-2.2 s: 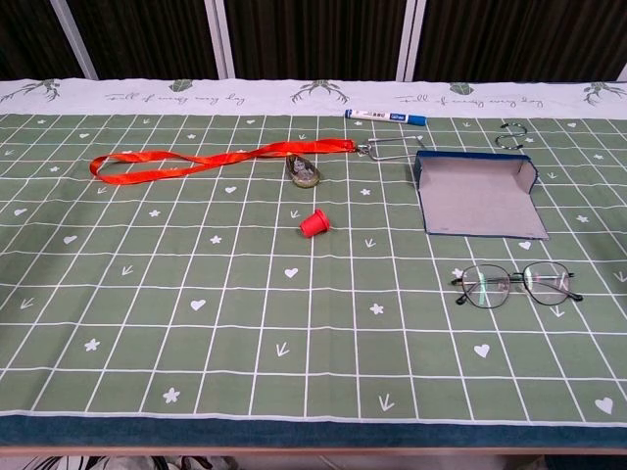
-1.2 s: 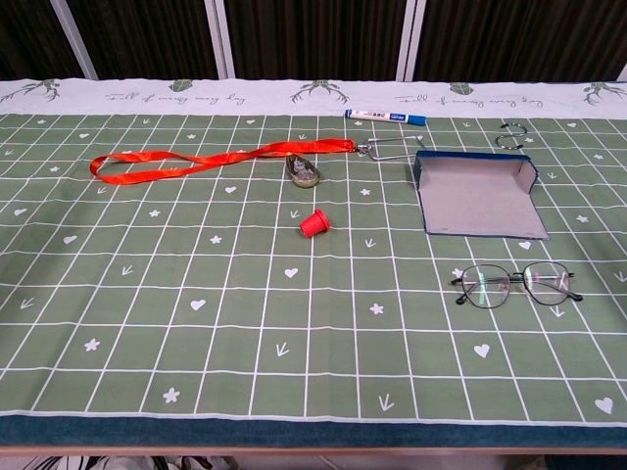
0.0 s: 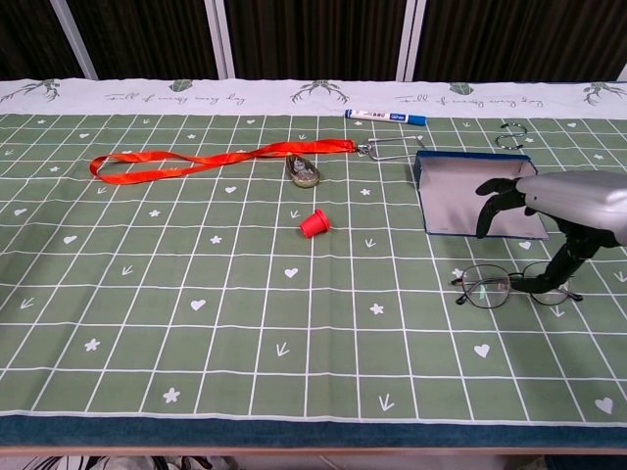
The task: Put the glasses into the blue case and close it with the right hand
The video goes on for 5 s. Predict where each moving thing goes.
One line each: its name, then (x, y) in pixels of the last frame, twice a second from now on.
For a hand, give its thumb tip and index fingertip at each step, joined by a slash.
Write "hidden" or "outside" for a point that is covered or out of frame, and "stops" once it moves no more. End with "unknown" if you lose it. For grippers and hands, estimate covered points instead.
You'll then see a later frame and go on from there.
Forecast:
thin-framed glasses: (516, 285) (516, 285) (516, 284) (512, 273) (500, 235) (483, 194) (480, 180) (480, 174) (477, 179) stops
right robot hand: (512, 284)/(480, 236) (512, 283)/(494, 256) (514, 282)/(506, 267) (511, 268)/(512, 265) (498, 230)/(500, 227) (481, 189)/(483, 186) (478, 174)/(480, 172) (478, 169)/(479, 166) (477, 178)/(474, 168) (480, 186)/(472, 162) (502, 215)/(495, 182)

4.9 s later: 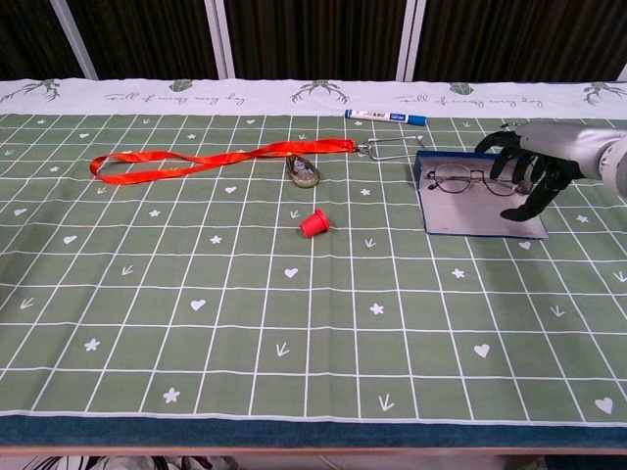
right robot hand: (502, 214)/(493, 177) (502, 220)/(511, 213) (504, 216)/(515, 217) (503, 217)/(517, 217) (497, 205)/(509, 204) (495, 200)/(507, 199) (514, 224)/(507, 183) (514, 241)/(502, 180) (500, 246)/(493, 193) (493, 239)/(490, 197) (492, 235)/(489, 197)

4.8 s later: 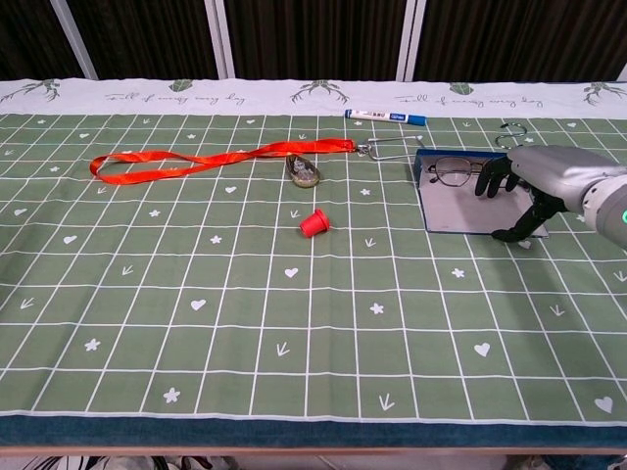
blue glasses case: (478, 192) (478, 192) (478, 190) (476, 177) (476, 170) (476, 170) (476, 170) (470, 173) (462, 180) (458, 185) (456, 185)
right robot hand: (493, 234)/(490, 196) (491, 236)/(489, 199) (489, 233)/(488, 198) (491, 216)/(477, 186) (489, 195)/(476, 165) (486, 188)/(479, 166) (482, 183)/(480, 168) (475, 182)/(474, 168) (471, 180)/(469, 165) (473, 175)/(472, 163) (468, 171)/(465, 158)

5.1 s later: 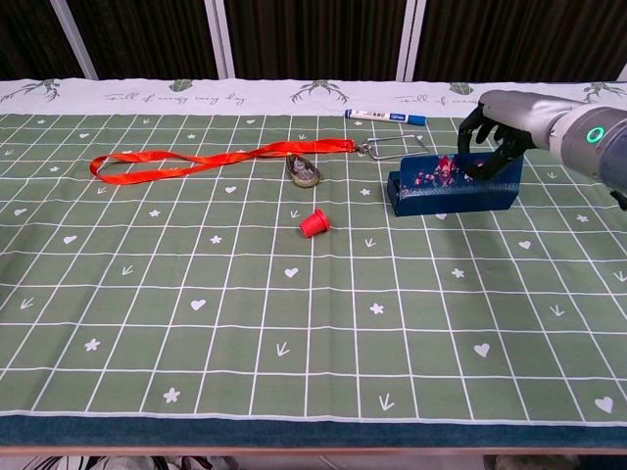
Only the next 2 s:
right robot hand: (466, 170)/(463, 157) (458, 167)/(458, 154) (452, 178)/(444, 149) (443, 154)/(439, 121) (549, 151)/(541, 51)

